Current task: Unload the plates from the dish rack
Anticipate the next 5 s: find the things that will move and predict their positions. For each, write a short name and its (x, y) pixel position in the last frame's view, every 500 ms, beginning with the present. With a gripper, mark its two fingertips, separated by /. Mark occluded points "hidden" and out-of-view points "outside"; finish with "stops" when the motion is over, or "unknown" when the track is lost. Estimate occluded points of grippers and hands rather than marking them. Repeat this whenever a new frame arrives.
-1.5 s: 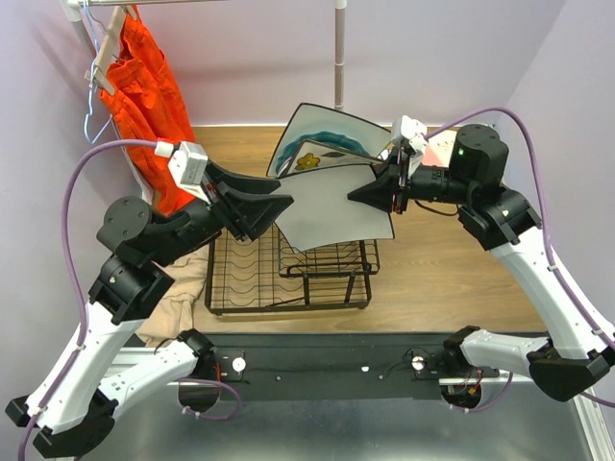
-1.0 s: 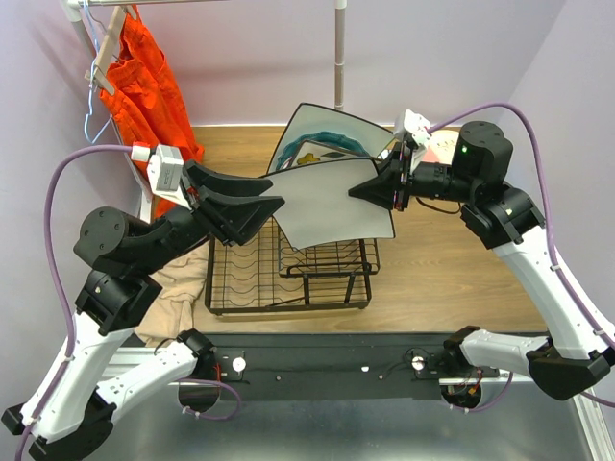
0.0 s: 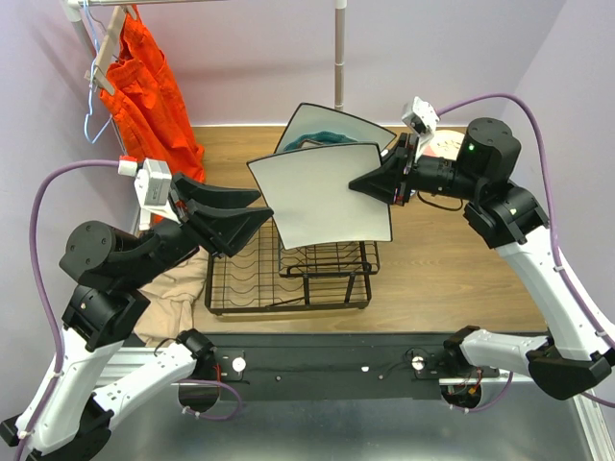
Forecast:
white square plate with dark rim: (324, 193) (321, 168) (317, 143) (315, 109) (343, 58) (439, 49) (479, 90) (478, 160) (478, 204) (478, 216) (476, 221)
robot's left gripper: (261, 191)/(273, 206) (261, 192)/(272, 207) (258, 193)/(268, 208) (254, 191)/(264, 206) (254, 191)/(263, 206) (255, 191)/(265, 206) (258, 191)/(269, 206) (268, 196)/(278, 210) stops
robot's right gripper: (350, 182)/(351, 178) (352, 172)/(353, 169) (350, 148)/(352, 146) (342, 109)/(344, 108) (382, 30)/(383, 31) (496, 32)/(495, 36) (509, 94)/(509, 98) (488, 181)/(488, 185) (492, 218)/(493, 221) (495, 227)/(496, 231) (494, 227)/(495, 233)

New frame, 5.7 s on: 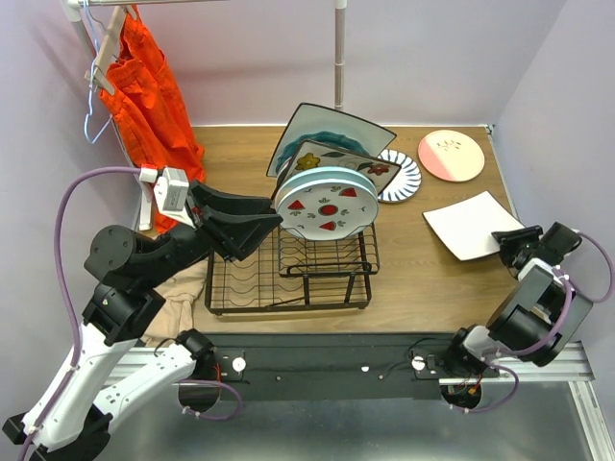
robot's left gripper: (272, 199)/(282, 214) (276, 197)/(286, 212) (278, 197)/(288, 211) (273, 197)/(283, 211) (268, 198)/(279, 213) (266, 199)/(278, 213) (274, 201)/(286, 216) (279, 203)/(291, 218) (283, 200)/(295, 214) stops
robot's right gripper: (495, 233)/(497, 244) (494, 233)/(495, 246) (495, 229)/(497, 244) (507, 234)/(510, 256) (521, 221)/(527, 244) (482, 169)/(496, 184) (441, 170)/(459, 163) (417, 204)/(425, 183) (397, 201)/(400, 179) (367, 209)/(371, 187) (364, 204)/(371, 182)

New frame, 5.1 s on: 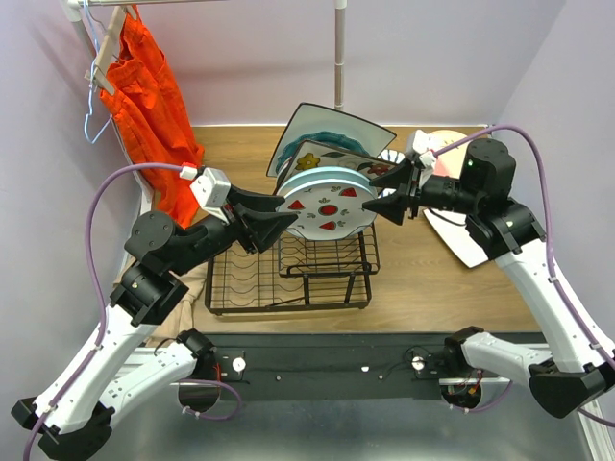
round watermelon-pattern plate: (327, 209) (327, 210) (325, 212) (327, 213) (328, 211) (339, 205) (345, 201) (348, 204) (351, 212) (359, 232) (387, 250)
robot's right gripper: (363, 204)/(369, 183) (353, 206)/(358, 188) (340, 208)/(345, 193) (346, 202)/(348, 195) (346, 201)/(348, 194) (351, 184)/(353, 179) (356, 181)/(358, 177) (363, 172)/(365, 168) (368, 187)/(370, 184) (380, 207)/(382, 205) (413, 224)/(415, 224)

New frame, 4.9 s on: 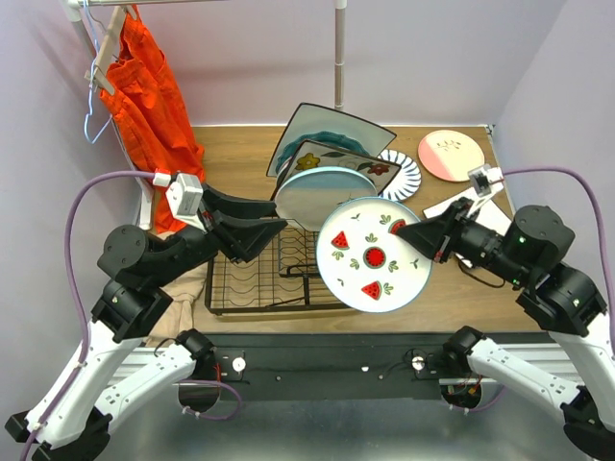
round watermelon-pattern plate: (374, 255) (422, 237) (471, 220) (452, 218) (472, 201) (431, 213) (384, 228) (347, 241) (354, 245) (385, 243) (439, 195)
robot's left gripper: (277, 203)/(287, 218) (281, 205)/(291, 220) (291, 202)/(300, 216) (292, 201)/(301, 216) (298, 200)/(307, 214) (312, 198)/(317, 212) (311, 202)/(316, 221) (311, 225)/(311, 225) (317, 225)/(317, 226) (329, 212)/(328, 233) (331, 191)/(337, 213)
robot's right gripper: (399, 226)/(401, 225) (455, 219)/(458, 219) (518, 216)/(520, 218) (476, 206)/(479, 207) (510, 192)/(513, 193) (455, 193)/(458, 193) (388, 209)/(391, 208) (377, 214)/(380, 211) (391, 217)/(391, 216) (421, 225)/(422, 225) (481, 195)/(481, 196)

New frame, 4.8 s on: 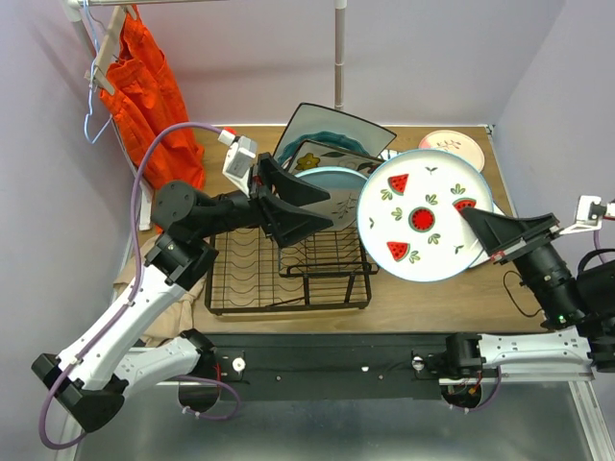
round watermelon-pattern plate: (425, 215) (459, 165) (379, 117) (329, 72) (331, 31) (437, 6) (440, 99) (413, 149) (400, 170) (397, 172) (396, 174)
robot's left gripper: (330, 194)/(333, 218) (329, 189)/(336, 211) (315, 187)/(324, 210) (245, 153)/(263, 166) (212, 172)/(231, 176) (211, 174)/(231, 178) (236, 181)/(258, 186) (242, 188)/(263, 196) stops
robot's right gripper: (465, 206)/(466, 206) (505, 166)/(505, 167) (455, 97)/(457, 98) (364, 75)/(367, 76) (334, 29)/(337, 30) (463, 1)/(464, 3) (468, 110)/(468, 112) (437, 150)/(438, 151) (422, 168)/(422, 169) (415, 170)/(416, 171) (418, 167)/(423, 174)

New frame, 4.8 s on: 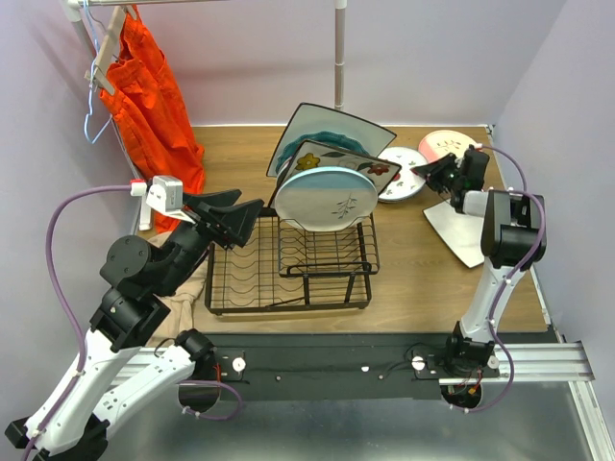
robot's left gripper: (242, 189)/(263, 198) (245, 189)/(266, 198) (248, 188)/(269, 196) (248, 188)/(269, 196) (245, 188)/(266, 196) (243, 188)/(265, 197) (242, 187)/(263, 195) (239, 189)/(261, 197) (253, 191)/(272, 204) (254, 193)/(272, 209) (256, 196)/(274, 212)
robot's right gripper: (415, 169)/(417, 173) (420, 173)/(427, 180) (424, 171)/(428, 174) (419, 171)/(422, 173) (422, 169)/(424, 170) (413, 197)/(414, 198) (408, 199)/(409, 200) (425, 185)/(431, 188) (421, 160)/(435, 153) (401, 189)/(408, 167) (355, 195)/(362, 174)

